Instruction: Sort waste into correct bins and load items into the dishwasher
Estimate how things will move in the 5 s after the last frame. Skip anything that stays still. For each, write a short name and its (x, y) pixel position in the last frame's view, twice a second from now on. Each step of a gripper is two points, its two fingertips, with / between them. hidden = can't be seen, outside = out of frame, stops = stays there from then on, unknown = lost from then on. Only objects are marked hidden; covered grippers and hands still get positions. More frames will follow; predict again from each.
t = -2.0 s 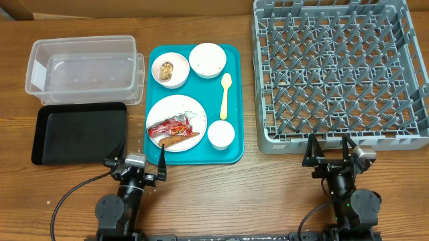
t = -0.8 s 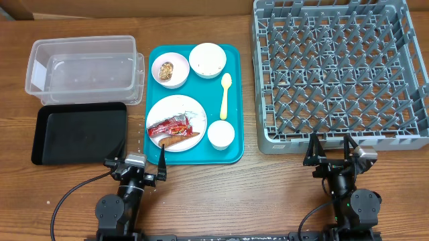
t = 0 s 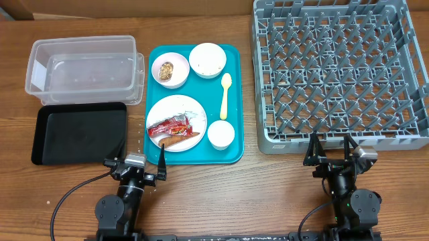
pink bowl: (170, 70) (170, 70) (170, 70) hidden hidden hidden hidden hidden hidden (168, 64) (131, 69)
brown food piece: (166, 71) (166, 71) (166, 71) hidden hidden hidden hidden hidden hidden hidden (123, 75)
robot's left gripper: (126, 138)/(162, 145) (128, 132)/(165, 142) (115, 83)/(158, 94) (152, 56)/(187, 62) (177, 85)/(198, 91) (178, 86)/(195, 93) (182, 66)/(199, 76) (178, 75)/(191, 83) (184, 85)/(184, 85) (180, 70)/(180, 70) (150, 69)/(150, 69)
robot's right gripper: (313, 134)/(346, 136) (311, 132)/(344, 128) (318, 128)/(355, 117) (306, 97)/(341, 99) (290, 99)/(316, 104) stops

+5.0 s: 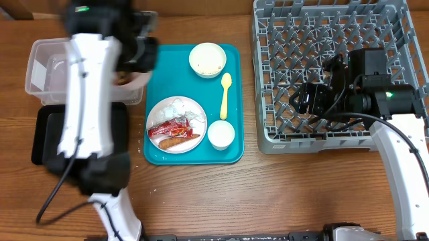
pink bowl: (131, 69) (92, 110) (94, 113) (89, 112) (83, 111) (103, 93) (183, 45) (204, 74) (225, 104) (229, 110) (229, 110)
brown food piece: (123, 75) (89, 117) hidden hidden hidden (74, 138) hidden hidden (74, 138) stops
robot's left gripper: (150, 69)/(150, 69) (109, 103)/(109, 103) (90, 107)/(90, 107) (83, 104)/(83, 104) (75, 103)/(75, 103) (83, 82)/(83, 82) (190, 41)/(190, 42) (192, 68)/(192, 68) (195, 69)/(205, 73) (202, 77)/(214, 83) (203, 83)/(218, 91)

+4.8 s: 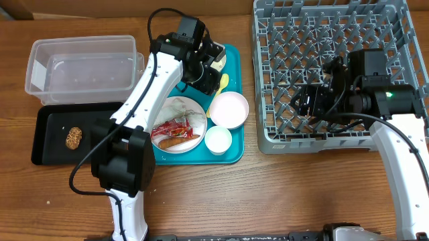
pink bowl: (229, 110) (229, 110) (230, 110) (233, 111) (239, 87) (243, 84) (249, 85) (254, 85) (261, 84) (292, 50) (314, 10)
robot's left gripper: (203, 80)/(218, 88) (205, 91)/(219, 98) (212, 102)/(219, 106) (219, 103)/(219, 103) (225, 72)/(225, 72) (226, 76)/(226, 76) (234, 82)/(234, 82) (237, 77)/(237, 77) (243, 77)/(244, 77) (229, 62)/(235, 63) (205, 42)/(221, 41)
robot's right gripper: (292, 103)/(317, 109) (292, 103)/(317, 109) (292, 102)/(317, 107) (292, 102)/(317, 108) (292, 103)/(317, 109) (287, 88)/(308, 94) (269, 89)/(287, 95) (273, 89)/(284, 92) (281, 91)/(282, 91) (321, 59)/(321, 59) outside

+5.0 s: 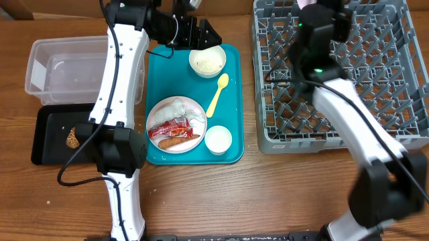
pink bowl: (314, 10) (307, 15) (302, 18) (294, 22) (284, 36) (275, 53) (272, 54) (272, 54) hidden hidden (272, 54)
robot's left gripper: (205, 42)/(221, 41) (199, 42)/(217, 41) (192, 45)/(211, 45) (191, 45)/(210, 45) (191, 42)/(210, 42) (187, 40)/(207, 41) (174, 40)/(194, 41) (165, 33)/(185, 37) (147, 28)/(174, 34) (158, 40)/(182, 43) (212, 50)/(229, 61)
robot's right gripper: outside (319, 14)/(320, 14) (313, 15)/(313, 15) (302, 25)/(302, 25) (278, 32)/(286, 28) (266, 31)/(287, 25) (242, 44)/(274, 33) (205, 89)/(236, 78) (210, 57)/(240, 51) (219, 54)/(243, 55) (295, 47)/(329, 59)

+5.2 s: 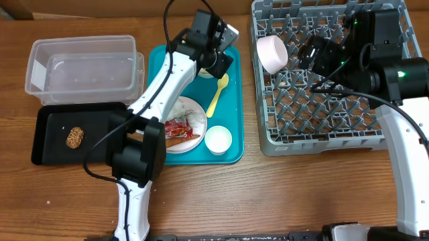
white bowl: (208, 60) hidden hidden (192, 73) (153, 80) (132, 100) (113, 119) (105, 126) (107, 115) (100, 111) (92, 108)
white rice: hidden hidden hidden hidden (150, 84) (127, 105) (107, 124) (99, 137) stops
robot's left gripper: (213, 54)/(228, 65) (214, 68)/(226, 78) (212, 74)/(213, 74) (206, 75)/(206, 75) (171, 79)/(171, 79) (142, 89)/(142, 89) (122, 113)/(123, 113) (108, 118)/(108, 118) (100, 102)/(100, 102) (86, 100)/(85, 100) (83, 97)/(83, 97)
robot's right gripper: (299, 54)/(333, 67) (300, 56)/(334, 70) (300, 56)/(334, 70) (301, 56)/(335, 70) (301, 58)/(336, 71) (301, 60)/(336, 74) stops

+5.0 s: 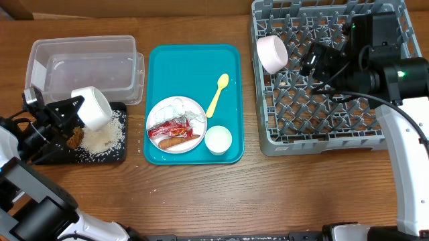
white bowl: (92, 108) (95, 110) (121, 92) (175, 59) (186, 77) (189, 78) (189, 78) (189, 78) (189, 78) (196, 80) (237, 49)
robot's left gripper: (83, 97)/(83, 97) (81, 99)/(81, 99) (119, 79)/(119, 79) (201, 57)/(201, 57) (203, 83)/(203, 83) (195, 74)/(213, 80) (128, 34)/(151, 29) (124, 40)/(146, 34) stops
robot's right gripper: (301, 62)/(336, 76) (301, 64)/(336, 77) (301, 61)/(336, 75) (301, 62)/(336, 75) (301, 63)/(336, 77) (297, 54)/(330, 67) (220, 43)/(249, 50) (203, 71)/(222, 76) (206, 80)/(215, 83) (213, 86)/(213, 86) (269, 56)/(269, 56)

